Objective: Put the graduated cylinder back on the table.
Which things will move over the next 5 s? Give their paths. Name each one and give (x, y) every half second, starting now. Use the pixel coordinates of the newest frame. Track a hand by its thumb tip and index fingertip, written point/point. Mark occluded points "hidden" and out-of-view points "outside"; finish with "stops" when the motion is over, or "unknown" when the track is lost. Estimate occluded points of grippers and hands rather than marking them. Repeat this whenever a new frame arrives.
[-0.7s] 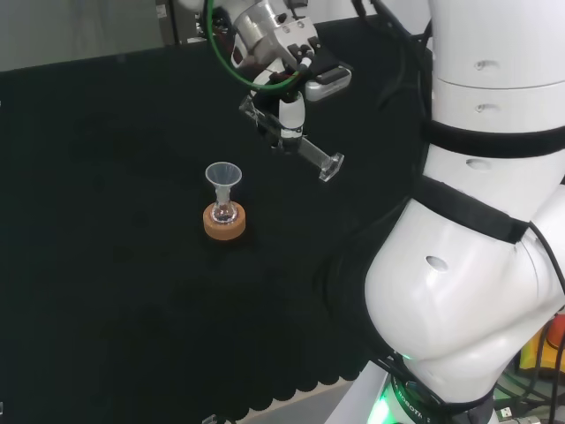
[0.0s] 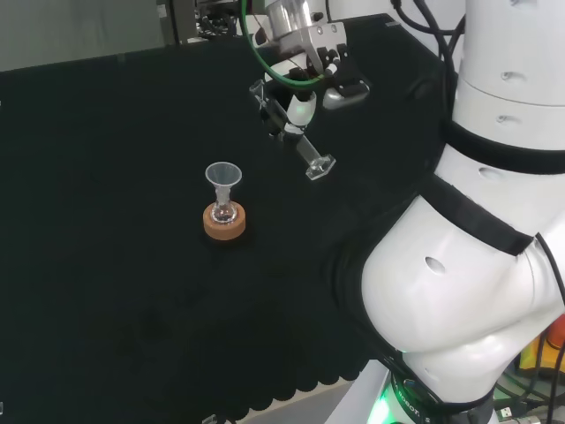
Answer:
clear glass graduated cylinder: (290, 129) (282, 124) (273, 119) (261, 120) (247, 124) (239, 129) (237, 133) (236, 136) (237, 137) stops
five-fingered robot hand: (288, 138)/(267, 113) (278, 133)/(260, 109) (268, 129)/(254, 104) (255, 129)/(243, 105) (241, 132)/(230, 108) (233, 137)/(223, 114) (231, 141)/(221, 117) stops

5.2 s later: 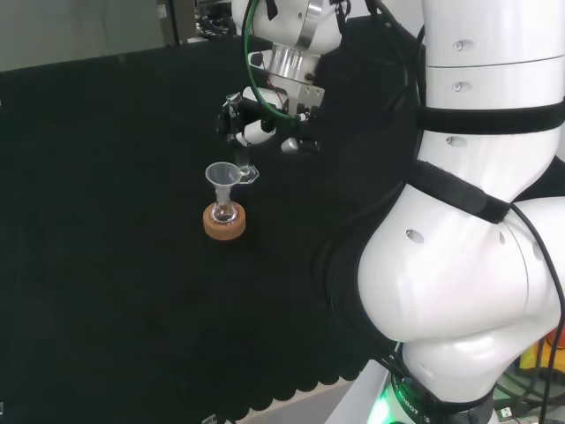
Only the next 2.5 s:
five-fingered robot hand: (231, 140)/(222, 119) (228, 136)/(219, 111) (225, 132)/(216, 103) (228, 127)/(220, 94) (235, 115)/(230, 79) (245, 97)/(242, 57)

